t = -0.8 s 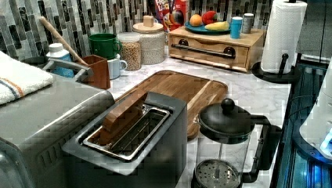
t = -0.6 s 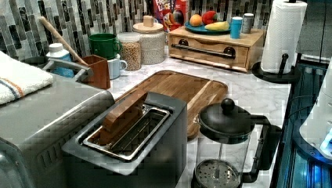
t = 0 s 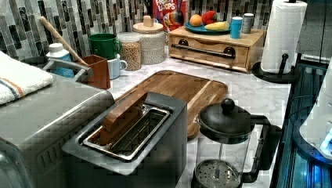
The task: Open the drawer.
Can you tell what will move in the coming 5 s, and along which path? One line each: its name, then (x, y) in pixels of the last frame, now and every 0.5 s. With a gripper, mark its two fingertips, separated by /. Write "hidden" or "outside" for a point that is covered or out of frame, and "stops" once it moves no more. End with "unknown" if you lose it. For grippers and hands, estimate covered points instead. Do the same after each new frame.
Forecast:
robot gripper: (149, 12)/(165, 1) (161, 24)/(176, 14) (173, 33)/(187, 24) (185, 37)/(194, 28) (185, 40)/(193, 29) (187, 47)/(194, 37) (188, 48)/(195, 37) (190, 48)/(197, 37) (191, 53)/(198, 41) (193, 62)/(200, 50) (193, 63)/(202, 51)

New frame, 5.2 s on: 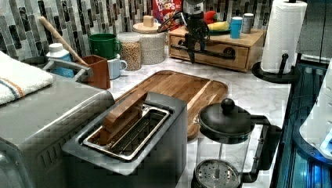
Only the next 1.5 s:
wooden drawer with black handle: (208, 52) (207, 53) (204, 56) (199, 60)
robot gripper: (192, 63)/(202, 51) (188, 64)/(197, 52) (180, 69)/(189, 56) (170, 77)/(180, 63)

